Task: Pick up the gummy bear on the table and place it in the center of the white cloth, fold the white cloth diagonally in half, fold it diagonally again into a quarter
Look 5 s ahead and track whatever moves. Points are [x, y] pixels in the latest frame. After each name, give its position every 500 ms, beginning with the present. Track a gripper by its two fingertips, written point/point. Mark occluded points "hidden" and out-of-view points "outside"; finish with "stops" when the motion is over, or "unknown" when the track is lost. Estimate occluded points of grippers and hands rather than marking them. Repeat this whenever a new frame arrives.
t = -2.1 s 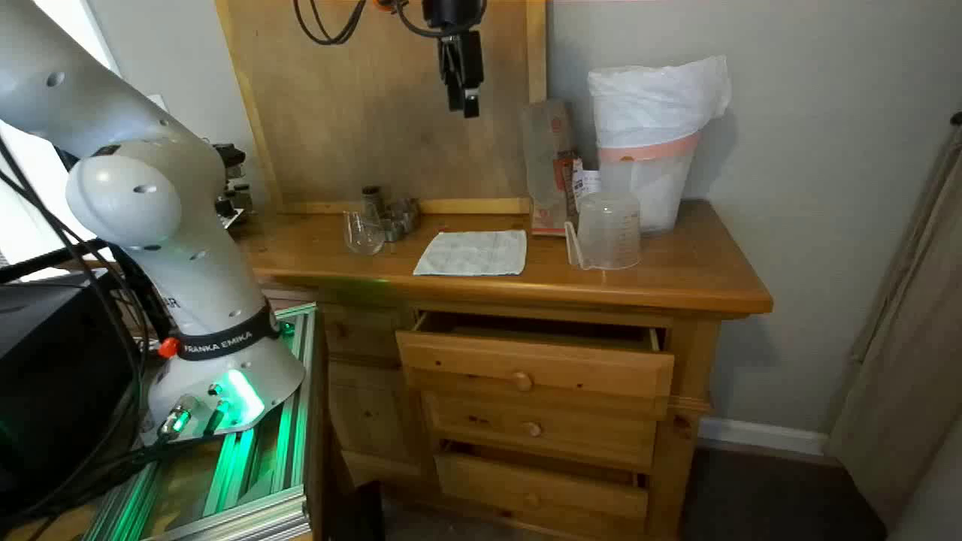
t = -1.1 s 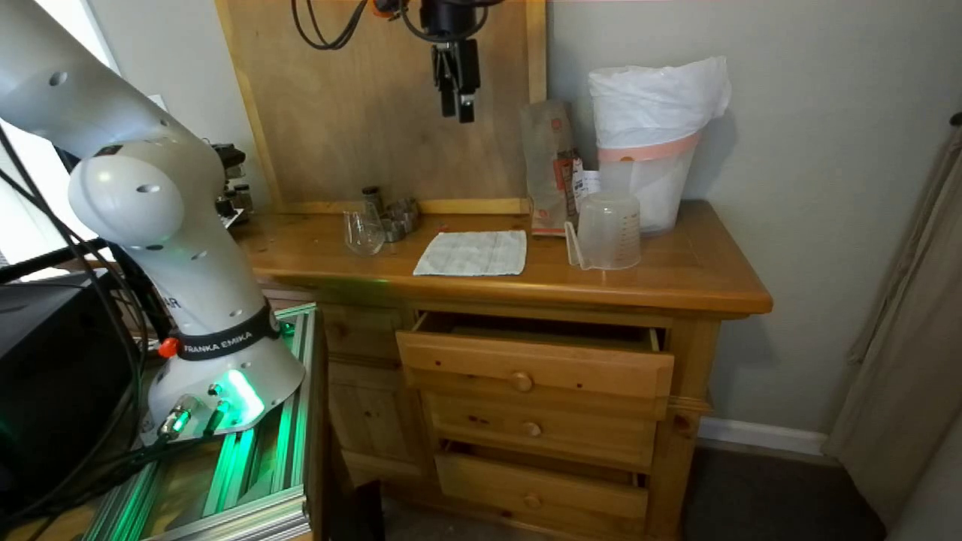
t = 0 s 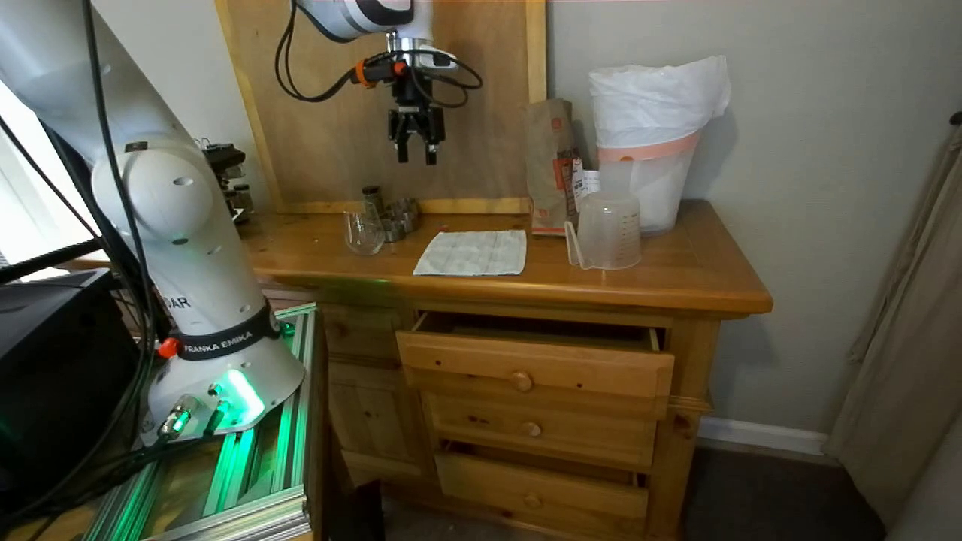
gripper: [432, 164]/[406, 163] [434, 168]/[407, 166] [433, 187]/[405, 183] [438, 208]/[410, 203] [439, 220]/[419, 215] [445, 220]/[426, 215] [448, 223]/[429, 218] [448, 226]/[431, 221] [448, 227]/[434, 223] stops

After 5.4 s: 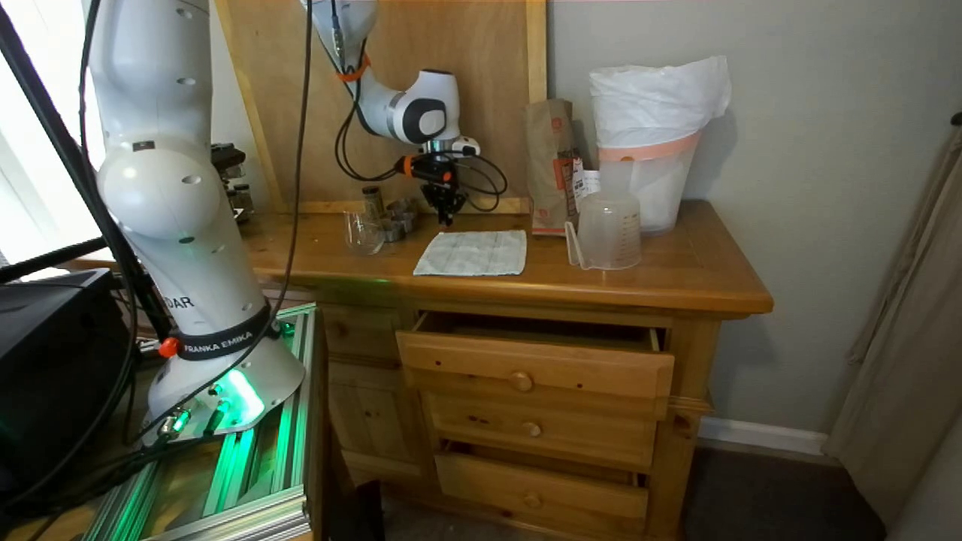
red gummy bear: [445, 225] [448, 222] [456, 213] [461, 210] [461, 218] [461, 226] [461, 234] [461, 241] [458, 243] stops
gripper: [450, 225]/[443, 223] [451, 223]/[447, 222] [460, 210]/[456, 209] [465, 206]/[461, 205] [464, 214]/[460, 213] [467, 221]/[463, 219] [466, 230]/[462, 228] [466, 237]/[460, 235] [470, 239]/[459, 234] [477, 244]/[464, 238] [484, 237]/[463, 228]

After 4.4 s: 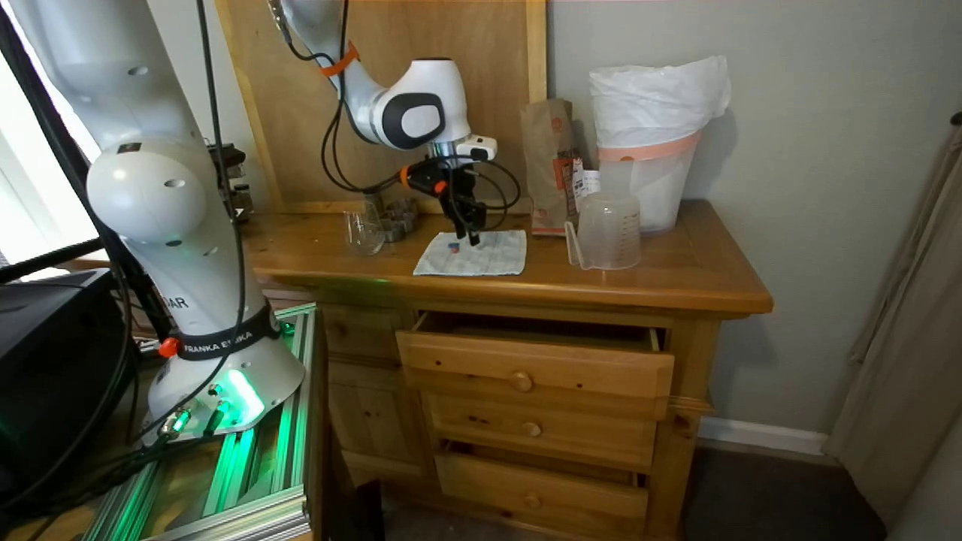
gripper: [476, 243]/[463, 237] [483, 240]/[465, 231] [470, 227]/[446, 218] [458, 229]/[434, 220] [457, 235]/[433, 225] [456, 234]/[431, 225] [453, 234]/[430, 226] [452, 234]/[431, 227] [453, 234]/[430, 227] [451, 237]/[433, 232] [450, 237]/[435, 233]

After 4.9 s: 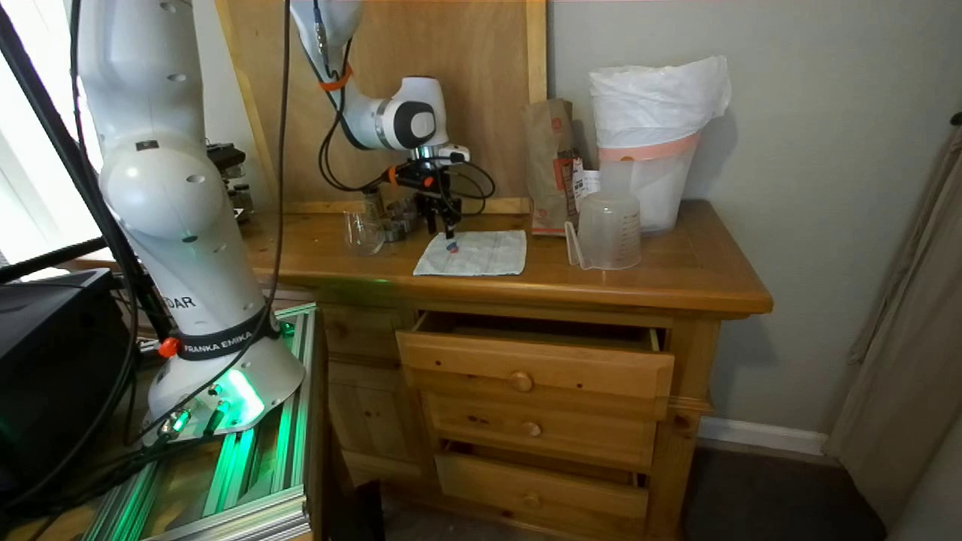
gripper: [450, 238]/[434, 233] [449, 237]/[437, 234] [452, 237]/[435, 232] [453, 231]/[430, 224] [451, 234]/[431, 228] [448, 235]/[440, 233] [448, 233]/[446, 233] [451, 219]/[449, 218] [458, 216]/[457, 216] [465, 220]/[463, 220] [467, 221]/[465, 220]

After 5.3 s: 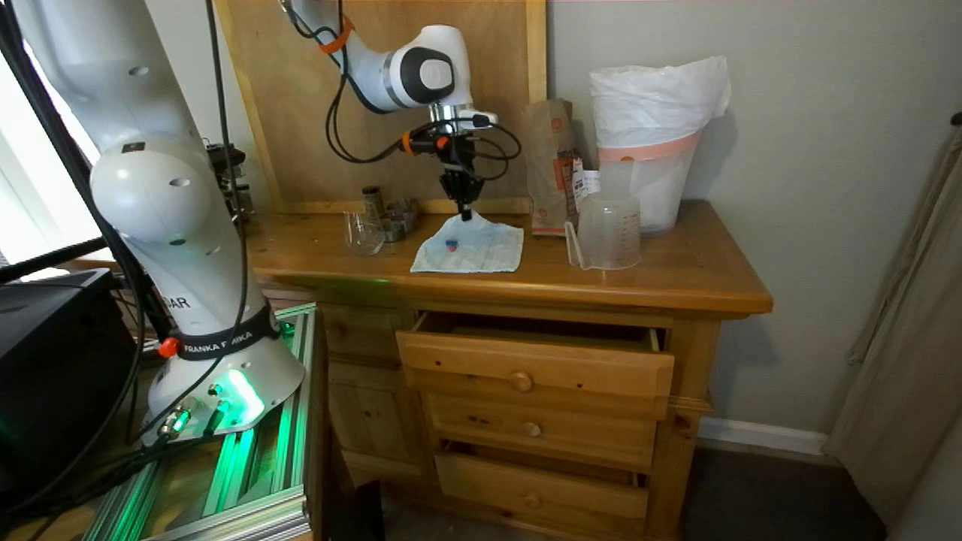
gripper: [468, 220]/[466, 219] [476, 223]/[475, 223] [487, 236]/[486, 236] [492, 248]/[490, 247] [498, 251]/[494, 250] [513, 249]/[494, 248] [520, 233]/[493, 231] [523, 227]/[496, 221] [533, 231]/[506, 223] [531, 235]/[514, 230] [526, 229]/[524, 228]

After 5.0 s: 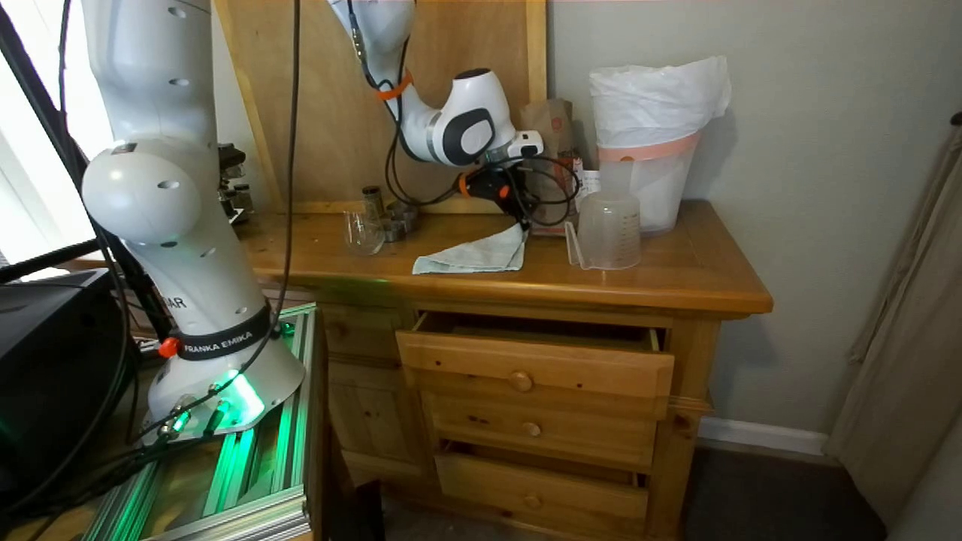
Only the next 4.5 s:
gripper: [526, 229]/[524, 228] [525, 219]/[524, 218] [517, 216]/[516, 216] [492, 225]/[492, 225] [475, 234]/[475, 234] [465, 240]/[464, 240] [455, 238]/[455, 237] [449, 242]/[447, 241] [449, 241]/[441, 238] [452, 233]/[439, 228]

